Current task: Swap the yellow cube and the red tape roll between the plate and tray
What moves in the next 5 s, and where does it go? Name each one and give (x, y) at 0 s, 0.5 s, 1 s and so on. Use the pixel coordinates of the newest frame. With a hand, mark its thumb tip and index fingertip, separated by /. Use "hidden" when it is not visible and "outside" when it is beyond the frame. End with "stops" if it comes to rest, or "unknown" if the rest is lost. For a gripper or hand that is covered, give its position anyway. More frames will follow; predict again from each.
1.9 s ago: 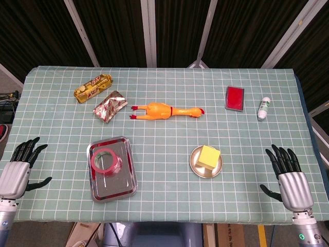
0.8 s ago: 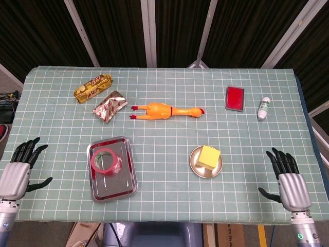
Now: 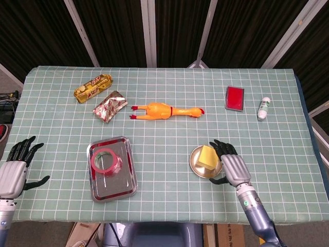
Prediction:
yellow cube: (208, 157) (208, 157) (207, 159) (201, 151) (173, 143) (161, 141) stops
red tape roll: (104, 161) (104, 161) (104, 161) (104, 161) (104, 161) (104, 161) (104, 161) (104, 161) (104, 161) (107, 160) (111, 159)
left robot hand: (49, 177)/(43, 144) (43, 175)/(35, 143) (45, 176)/(38, 143) (45, 175)/(37, 142) (43, 173)/(34, 140) (41, 171)/(32, 139) (47, 172)/(41, 139) (69, 171)/(72, 139) (95, 172)/(104, 142) (101, 175)/(113, 149) (106, 172)/(117, 150)
right robot hand: (210, 179)/(210, 143) (203, 173)/(203, 139) (203, 171)/(203, 143) (196, 161)/(197, 139) (169, 153)/(167, 131) (161, 157)/(155, 125) (189, 155)/(186, 118) (249, 193)/(252, 156) (258, 189)/(265, 152) stops

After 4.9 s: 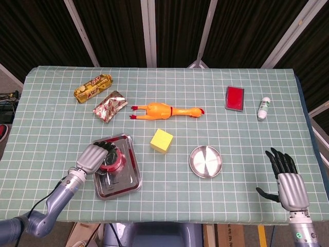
yellow cube: (161, 141) (161, 141) (161, 141) (163, 141) (163, 140) (163, 140) (163, 140) (163, 141) (161, 138) (139, 139) (106, 150)
red tape roll: (109, 160) (116, 155) (145, 165) (158, 170) (161, 171) stops
left robot hand: (104, 172)/(116, 151) (112, 168)/(122, 145) (140, 177)/(153, 156) (154, 184)/(169, 164) (159, 179)/(174, 158) (164, 163)/(177, 140) (166, 154)/(179, 131) (166, 152)/(177, 132) (164, 148)/(173, 131) (142, 149)/(149, 132) (108, 160)/(115, 142)
right robot hand: (257, 188)/(266, 151) (257, 188)/(267, 151) (260, 187)/(273, 150) (265, 185)/(279, 148) (267, 184)/(283, 147) (268, 183)/(284, 147) (268, 183)/(284, 147) (267, 183)/(283, 147) (266, 184)/(282, 148) (265, 184)/(281, 148) (264, 185)/(279, 149)

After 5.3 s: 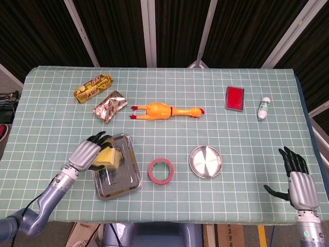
red tape roll: (161, 171) (161, 171) (161, 171) (161, 171) (161, 171) (161, 171) (166, 168) (175, 162) (202, 157) (204, 159) (207, 159)
left robot hand: (104, 166)/(112, 147) (98, 160)/(101, 136) (66, 171)/(62, 145) (64, 170)/(60, 143) (61, 168)/(56, 141) (61, 167)/(54, 140) (60, 167)/(53, 139) (58, 166)/(50, 138) (59, 167)/(51, 139) (58, 166)/(49, 139) (58, 167)/(52, 140)
right robot hand: (264, 186)/(279, 149) (259, 189)/(269, 152) (209, 197)/(198, 160) (170, 195)/(155, 160) (161, 189)/(148, 155) (160, 186)/(148, 153) (165, 182)/(154, 151) (173, 176)/(164, 147) (198, 171)/(193, 142) (201, 173)/(195, 145) (209, 170)/(204, 136)

